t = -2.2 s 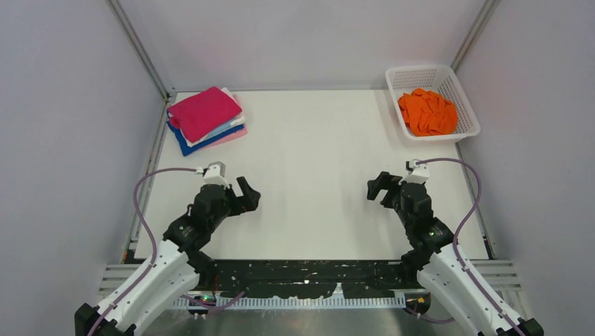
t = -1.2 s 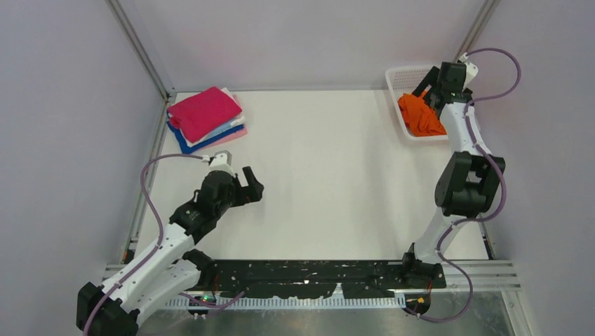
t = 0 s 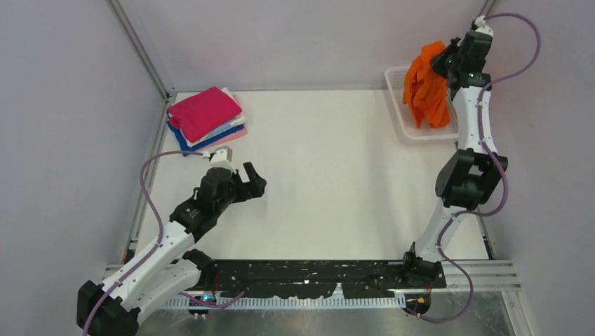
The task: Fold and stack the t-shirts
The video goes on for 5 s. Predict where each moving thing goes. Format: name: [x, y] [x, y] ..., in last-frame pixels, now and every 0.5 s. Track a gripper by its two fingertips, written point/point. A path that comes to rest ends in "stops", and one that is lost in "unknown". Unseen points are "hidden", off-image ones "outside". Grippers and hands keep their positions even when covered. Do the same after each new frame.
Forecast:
orange t-shirt: [427, 87] [356, 90] [314, 139] [319, 180] [319, 180] [319, 180] [319, 180] [319, 179] [320, 178] [322, 175] [319, 171]
robot's left gripper: [241, 185]/[265, 180] [237, 189]/[259, 184] [228, 198]/[250, 191] [236, 215]/[259, 209] [240, 215]/[263, 209] [239, 214]/[262, 208] [239, 216]/[262, 209] [243, 217]/[265, 211] [260, 210]/[274, 208] [277, 204]/[277, 204] [252, 152]/[252, 152]
robot's right gripper: [432, 60]/[433, 60] [375, 31]/[376, 31] [333, 105]/[334, 104] [378, 164]/[402, 174] [308, 215]/[328, 199] [297, 220]/[310, 206] [311, 210]/[314, 207] [326, 197]/[326, 196] [350, 189]/[351, 189] [357, 186]/[358, 186] [382, 153]/[383, 153]

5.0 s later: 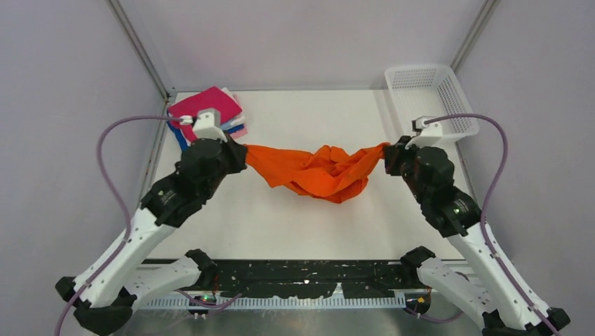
orange t-shirt: [319, 171] [311, 178] [290, 236] [300, 219] [317, 212] stops
robot's left gripper: [246, 147]/[246, 147] [139, 136]/[139, 136] [78, 161]/[78, 161] [206, 100]/[206, 100] [248, 105]/[272, 103] [253, 142]/[276, 137] [273, 154]/[292, 144] [278, 152]/[296, 140] [295, 114]/[311, 101] [263, 142]/[286, 135] [255, 183]/[278, 176]
robot's right gripper: [386, 148]/[387, 148] [460, 141]/[461, 141] [476, 182]/[476, 181] [425, 140]/[426, 140] [382, 145]/[403, 148] [361, 143]/[386, 147] [342, 157]/[365, 158] [345, 159]/[368, 160] [348, 159]/[370, 160] [349, 165]/[372, 168] [355, 175]/[377, 179]

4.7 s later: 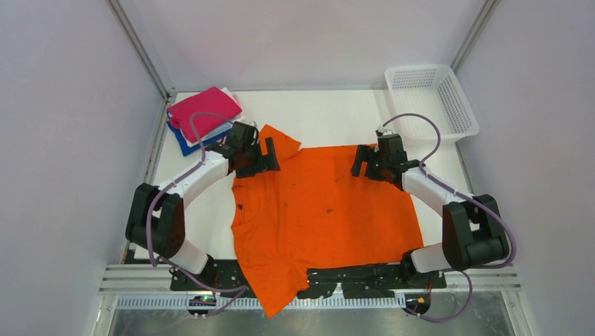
orange t-shirt: [318, 211] [316, 206] [315, 197] [315, 190] [315, 189] [315, 186] [315, 182] stops
robot's left gripper: [256, 173]/[279, 167] [253, 174]/[275, 166] [248, 156]/[270, 149] [248, 145]/[270, 137] [250, 166]/[273, 158] [262, 165]/[283, 157] [263, 152]/[284, 144] [253, 175]/[278, 170] [244, 249]/[265, 251] [255, 259]/[268, 261] [262, 259]/[262, 259]
robot's right gripper: [352, 171]/[375, 174] [355, 177]/[377, 182] [350, 159]/[372, 165] [350, 153]/[371, 159] [353, 166]/[374, 172] [353, 175]/[374, 182] [355, 167]/[375, 175] [372, 160]/[394, 169] [380, 174]/[402, 186] stops

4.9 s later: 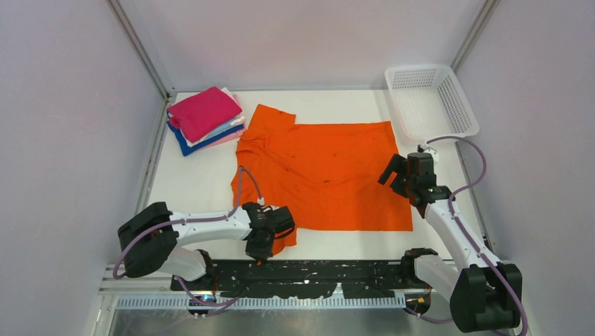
orange t-shirt: [316, 179] [315, 180] [315, 181] [315, 181] [315, 180] [316, 176] [315, 168] [315, 162] stops
robot's left gripper: [262, 260]/[262, 260] [261, 259]/[261, 259] [258, 262]/[258, 262] [257, 263]/[257, 263] [259, 261]/[259, 261] [272, 223]/[272, 223] [266, 185]/[266, 185] [264, 162]/[264, 162] [245, 139]/[270, 136] [257, 191]/[279, 184] [253, 191]/[274, 182]
robot's right gripper: [381, 177]/[403, 189] [397, 194]/[417, 211] [391, 210]/[408, 227] [399, 219]/[403, 223] [400, 221]/[400, 222] [394, 209]/[395, 210] [394, 189]/[394, 189] [393, 180]/[394, 180] [392, 160]/[413, 176] [361, 178]/[383, 186] [371, 168]/[394, 177]

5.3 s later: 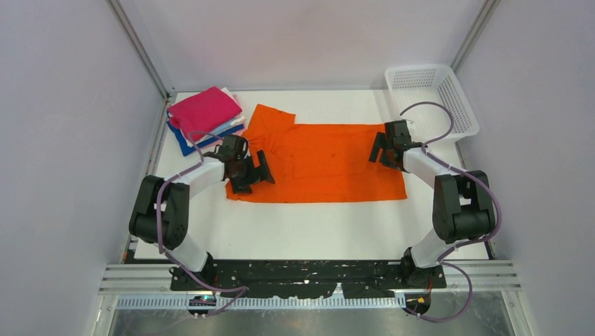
orange t-shirt: [313, 161] [313, 161] [315, 166] [320, 193] [320, 203] [314, 208] stops
robot's left gripper: [252, 190]/[273, 181] [255, 176]/[276, 167] [259, 192]/[280, 184] [260, 223]/[282, 217] [257, 234]/[278, 226] [247, 237]/[270, 229] [246, 162]/[270, 154] [254, 128]/[276, 121] [258, 145]/[279, 139] [270, 148]/[274, 147] [269, 150]/[269, 150]
robot's right gripper: [375, 159]/[398, 166] [342, 170]/[365, 172] [343, 187]/[366, 190] [352, 222]/[377, 225] [354, 231]/[379, 234] [351, 215]/[376, 217] [356, 182]/[378, 189] [355, 181]/[376, 187] [354, 179]/[375, 186] [358, 178]/[379, 184] [372, 174]/[396, 182]

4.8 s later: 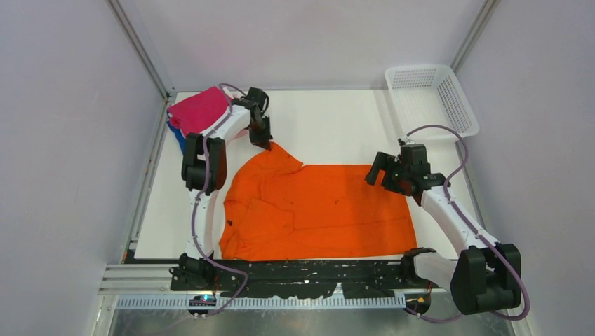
orange t-shirt: [314, 208] [314, 208] [314, 208] [314, 209] [315, 211] [318, 215] [318, 222] stops
robot's left gripper: [271, 148]/[271, 148] [269, 149]/[269, 149] [270, 151]/[270, 151] [270, 156]/[270, 156] [268, 164]/[268, 164] [261, 183]/[261, 183] [252, 190]/[252, 190] [249, 210]/[249, 210] [241, 240]/[252, 237] [242, 227]/[262, 223] [261, 233]/[281, 226]
robot's right gripper: [366, 179]/[389, 186] [377, 154]/[401, 162] [379, 156]/[399, 160] [390, 166]/[395, 167] [392, 166]/[392, 166] [394, 178]/[395, 178] [398, 181]/[398, 181] [399, 192]/[400, 192] [396, 203]/[409, 207] [378, 186]/[404, 193] [348, 196]/[370, 202]

